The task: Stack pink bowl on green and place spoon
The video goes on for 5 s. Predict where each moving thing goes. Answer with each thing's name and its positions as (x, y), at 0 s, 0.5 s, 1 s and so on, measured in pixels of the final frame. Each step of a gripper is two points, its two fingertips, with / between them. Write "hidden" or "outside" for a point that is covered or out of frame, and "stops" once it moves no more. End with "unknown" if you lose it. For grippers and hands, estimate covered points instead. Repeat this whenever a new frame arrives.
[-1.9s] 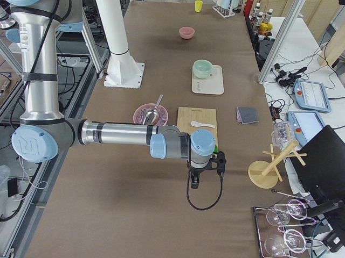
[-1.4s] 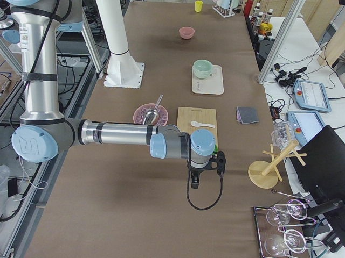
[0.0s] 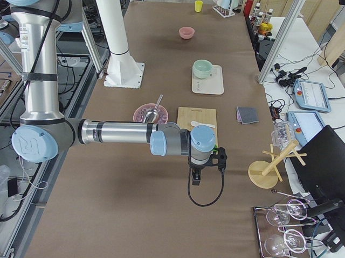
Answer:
right gripper: (196, 185)/(196, 181) (196, 184)/(196, 181) (196, 184)/(196, 181) (196, 184)/(196, 181) (196, 184)/(196, 180) (197, 184)/(197, 180) (198, 183)/(198, 179) (199, 181)/(199, 177) (200, 179)/(200, 175) (202, 178)/(202, 174) (203, 176)/(203, 172)

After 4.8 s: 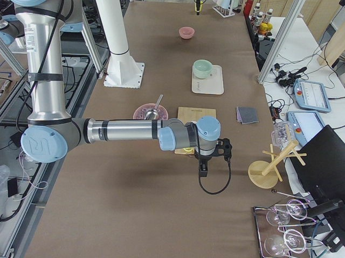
small pink bowl: (187, 33) (187, 33) (187, 33) (186, 33) (186, 32) (192, 32) (201, 32) (209, 32) stops
left gripper: (198, 15)/(198, 13) (194, 21)/(194, 18) (190, 26)/(191, 24) (187, 30)/(188, 28) (186, 29)/(187, 28) (191, 29)/(191, 27) (198, 29)/(198, 27) (205, 29)/(204, 27) stops
right gripper: (203, 177)/(203, 173) (203, 175)/(203, 171) (203, 174)/(203, 170) (204, 172)/(204, 168) (204, 169)/(204, 165) (205, 158)/(205, 155) (206, 143)/(206, 139) (207, 130)/(207, 126) (206, 130)/(207, 126) (205, 130)/(206, 126) (208, 127)/(208, 124)

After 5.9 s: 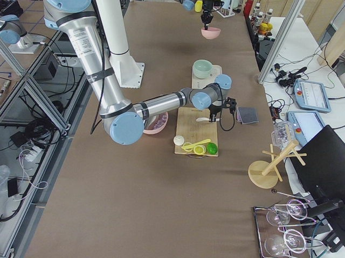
small pink bowl: (211, 33) (207, 45) (205, 54) (204, 59) (203, 63) stops
white spoon: (207, 119) (212, 109) (215, 101) (215, 96) (216, 94) (216, 88) (217, 74) (218, 60) (210, 58) (209, 62) (208, 66)
left gripper: (206, 30)/(205, 29) (203, 42)/(202, 41) (201, 51)/(200, 50) (200, 56)/(199, 54) (201, 59)/(199, 57) (203, 57)/(201, 55) (204, 50)/(201, 47) (205, 42)/(202, 40) (207, 28)/(204, 26) stops
right gripper: (212, 121)/(212, 120) (217, 112)/(217, 110) (221, 104)/(221, 102) (221, 99)/(221, 97) (222, 97)/(222, 95) (221, 92)/(221, 89) (220, 77)/(220, 75) (219, 62)/(219, 60) (211, 60)/(211, 58) (210, 63)/(210, 61) (208, 66)/(208, 64)

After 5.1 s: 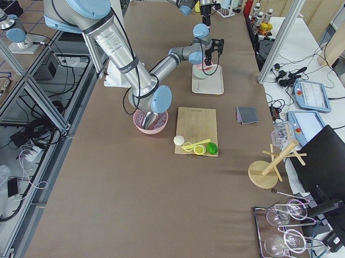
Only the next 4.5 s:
right gripper: (208, 66)/(208, 64) (207, 90)/(208, 88) (206, 114)/(207, 111) (203, 140)/(205, 136) (198, 167)/(199, 163) (197, 179)/(197, 175) (197, 179)/(198, 176) (197, 178)/(198, 174) stops

